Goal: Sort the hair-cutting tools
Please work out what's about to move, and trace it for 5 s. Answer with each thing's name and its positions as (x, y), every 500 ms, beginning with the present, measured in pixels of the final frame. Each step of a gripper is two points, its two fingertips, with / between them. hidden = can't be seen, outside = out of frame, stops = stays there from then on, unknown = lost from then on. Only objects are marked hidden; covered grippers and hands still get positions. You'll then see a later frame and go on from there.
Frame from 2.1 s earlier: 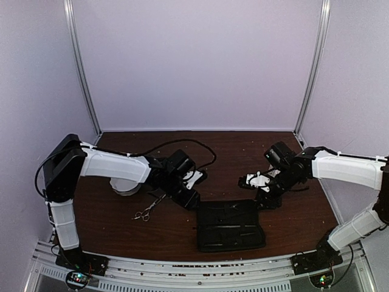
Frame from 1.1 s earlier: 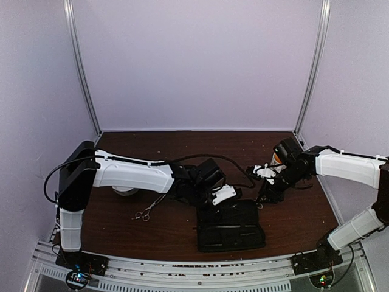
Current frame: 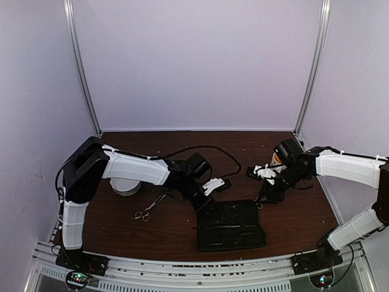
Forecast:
robot's left gripper: (214, 211)/(218, 217) (215, 213)/(220, 220) (218, 216)/(221, 222) (218, 216)/(219, 218) (220, 215)/(221, 215) (213, 215)/(217, 215) (209, 201)/(216, 203) (215, 201)/(216, 211) (213, 207)/(212, 216) (214, 215)/(214, 218) (217, 219)/(217, 220)

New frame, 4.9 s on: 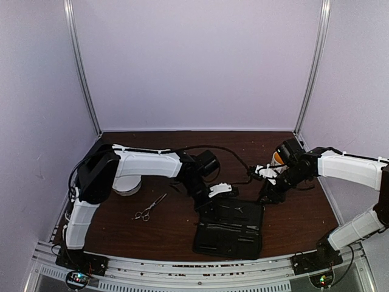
black zip tool case: (229, 228) (232, 227) (233, 224) (233, 223) (233, 223) (232, 221) (222, 217) (210, 211) stops
robot's left gripper: (217, 218)/(218, 220) (220, 220)/(221, 221) (215, 213)/(219, 214) (207, 198)/(212, 202) (203, 197)/(209, 199) (202, 204)/(202, 204) (190, 198)/(190, 198) (179, 189)/(181, 190) (177, 185)/(182, 188) (175, 184)/(180, 187) (186, 207)/(190, 211)
robot's right gripper: (258, 202)/(260, 194) (257, 203)/(260, 195) (257, 203)/(260, 195) (257, 203)/(259, 195) (257, 203)/(259, 195) (257, 203)/(259, 195) (260, 202)/(262, 194) (258, 199)/(259, 191) (249, 199)/(250, 189) (251, 205)/(251, 198) (252, 203)/(253, 199)

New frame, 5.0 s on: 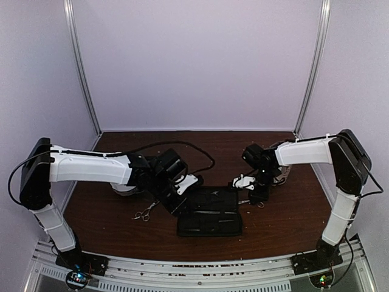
silver hair scissors: (248, 202) (262, 203) (260, 209) (246, 220) (240, 227) (244, 228) stops
robot's left gripper: (185, 210)/(190, 214) (179, 220)/(183, 223) (178, 225)/(181, 228) (178, 230)/(181, 232) stops
robot's right gripper: (253, 203)/(253, 199) (267, 203)/(268, 199) (273, 207)/(274, 202) (255, 219)/(255, 214) (247, 226)/(247, 222) (250, 222)/(250, 220) (255, 226)/(255, 220) (256, 232)/(256, 226) (256, 233)/(255, 227) (262, 231)/(261, 223) (262, 236)/(262, 229)

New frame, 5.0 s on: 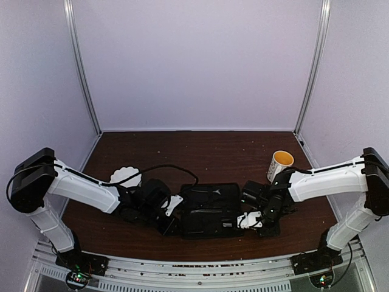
silver hair scissors: (244, 226) (244, 226) (244, 226) (243, 226) (242, 225) (238, 225) (229, 227) (224, 229) (223, 229) (224, 228) (220, 229)
robot's right gripper: (262, 236)/(262, 229) (263, 235)/(263, 228) (260, 238)/(259, 232) (262, 230)/(262, 229) (265, 220)/(265, 220) (261, 225)/(261, 224) (250, 228)/(250, 228) (249, 232)/(249, 232) (244, 231)/(244, 231) (249, 230)/(249, 230) (242, 232)/(242, 232)

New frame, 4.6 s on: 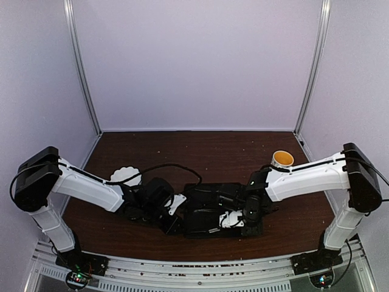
robot's left gripper: (183, 228)/(186, 230) (183, 228)/(186, 230) (183, 228)/(186, 230) (176, 218)/(182, 224) (159, 130)/(179, 129) (160, 96)/(173, 81) (176, 92)/(187, 73) (179, 88)/(190, 70) (163, 138)/(179, 138) (116, 164)/(139, 171) (137, 198)/(143, 201)
robot's right gripper: (248, 230)/(248, 230) (238, 233)/(238, 233) (231, 235)/(231, 235) (235, 222)/(235, 212) (256, 190)/(259, 181) (260, 195)/(263, 186) (260, 193)/(263, 184) (260, 192)/(263, 183) (260, 187)/(264, 178) (257, 185)/(264, 167) (261, 189)/(270, 171)

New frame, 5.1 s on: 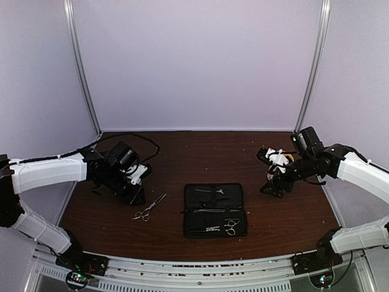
silver thinning scissors: (150, 209) (150, 209) (150, 209) (150, 209) (150, 210) (159, 203) (172, 206) (175, 228) stops
robot's left gripper: (140, 200)/(144, 203) (148, 215)/(154, 219) (146, 215)/(153, 219) (146, 218)/(151, 222) (148, 221)/(150, 222) (148, 218)/(148, 219) (158, 215)/(158, 215) (165, 223)/(165, 225) (172, 213)/(173, 225) (178, 222)/(178, 231) (174, 224)/(174, 228)
robot's right gripper: (261, 190)/(269, 172) (260, 191)/(268, 174) (260, 192)/(267, 175) (260, 193)/(267, 176) (260, 193)/(267, 177) (260, 193)/(267, 177) (259, 197)/(265, 181) (259, 199)/(265, 184) stops

